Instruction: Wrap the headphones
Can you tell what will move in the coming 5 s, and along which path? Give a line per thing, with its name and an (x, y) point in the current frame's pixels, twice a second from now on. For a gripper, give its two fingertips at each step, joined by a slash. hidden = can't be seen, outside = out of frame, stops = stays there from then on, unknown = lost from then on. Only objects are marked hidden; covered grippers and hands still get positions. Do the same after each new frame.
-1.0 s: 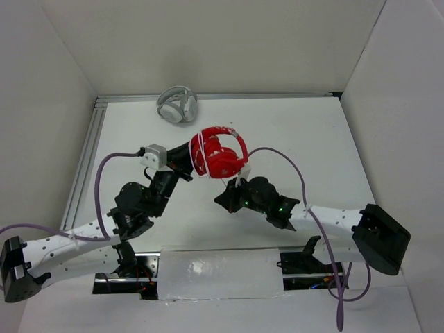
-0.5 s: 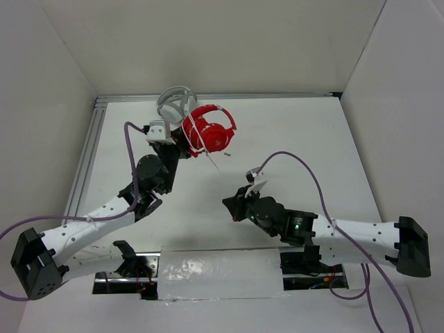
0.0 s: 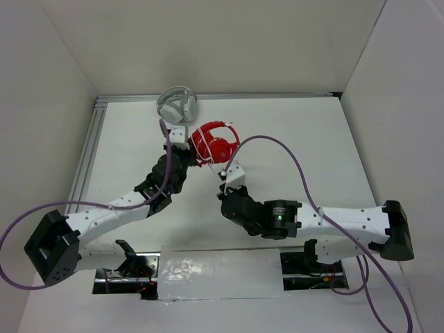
red headphones with white cable: (214, 144) (224, 170) (228, 195) (231, 200) (235, 203) (237, 205) (237, 206) (238, 204) (239, 200) stops
robot's left gripper: (189, 139)/(192, 139) (201, 163)/(203, 164) (211, 182)/(213, 184) (214, 188)/(215, 190) (221, 187)/(223, 188) (222, 191)/(224, 193) (221, 192)/(222, 194) (216, 190)/(223, 197) (206, 193)/(220, 204) (202, 190)/(219, 203) (197, 190)/(214, 204)
robot's right gripper: (223, 193)/(223, 193) (226, 182)/(226, 182) (230, 186)/(230, 186) (231, 184)/(231, 184) (238, 181)/(239, 181) (236, 181)/(237, 180) (239, 188)/(239, 187) (238, 184)/(238, 183) (237, 180)/(237, 179) (230, 177)/(231, 175) (225, 183)/(228, 176)

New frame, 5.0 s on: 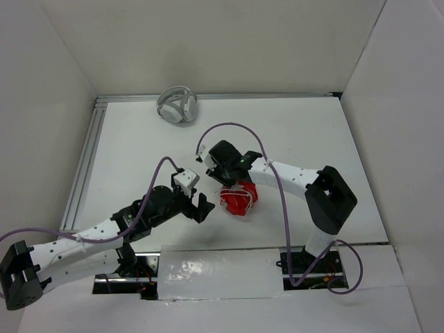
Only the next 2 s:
robot's left gripper: (197, 190)/(214, 204) (191, 191)/(209, 204) (173, 181)/(195, 184) (158, 174)/(177, 170) (160, 174)/(178, 171)
robot's right gripper: (224, 182)/(228, 176) (215, 166)/(233, 150) (289, 134)/(311, 144) (318, 163)/(336, 179) (321, 170)/(340, 186)

